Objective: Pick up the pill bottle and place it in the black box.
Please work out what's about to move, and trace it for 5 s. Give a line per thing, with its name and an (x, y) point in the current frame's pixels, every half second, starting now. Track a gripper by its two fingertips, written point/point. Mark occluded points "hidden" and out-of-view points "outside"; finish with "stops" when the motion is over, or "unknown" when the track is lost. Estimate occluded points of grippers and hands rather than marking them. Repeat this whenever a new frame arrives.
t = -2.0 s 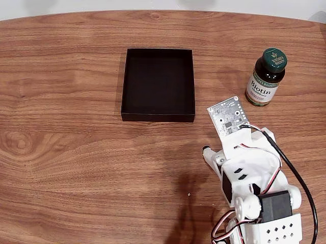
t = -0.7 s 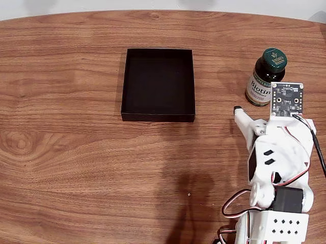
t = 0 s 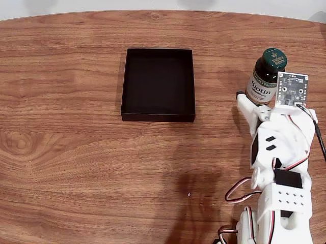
green Biotin pill bottle: (266, 78) (266, 78) (266, 78) (266, 78) (266, 78) (266, 77) (266, 77) (264, 72) (233, 53) (197, 67) (160, 81)
gripper: outside/(305, 17) outside/(315, 23) outside/(313, 22) outside/(294, 12) outside/(285, 3) (325, 15)/outside (322, 11)/outside (318, 10)/outside outside outside (235, 14)/(188, 18)

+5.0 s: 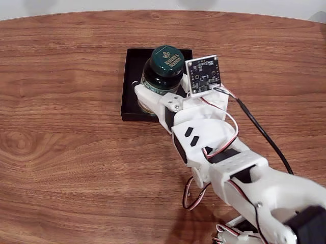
green Biotin pill bottle: (160, 81) (152, 83) (155, 66) (154, 69) (152, 73) (156, 71) (159, 69) stops
gripper: (235, 14)/(188, 18) (211, 20)/(171, 28) (227, 18)/(191, 29) (213, 27)/(180, 38) (206, 28)/(175, 38) (213, 26)/(176, 38) (212, 30)/(154, 47) (226, 24)/(164, 38) (247, 24)/(177, 38) (280, 25)/(199, 37) outside/(250, 27)

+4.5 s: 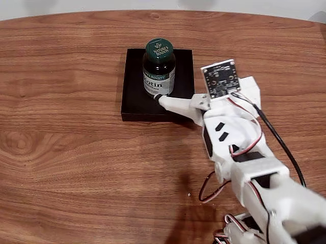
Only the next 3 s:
gripper: (280, 25)/(199, 37) outside/(250, 27) outside/(312, 45) outside outside (325, 29)/(324, 29) (324, 30)/(324, 30)

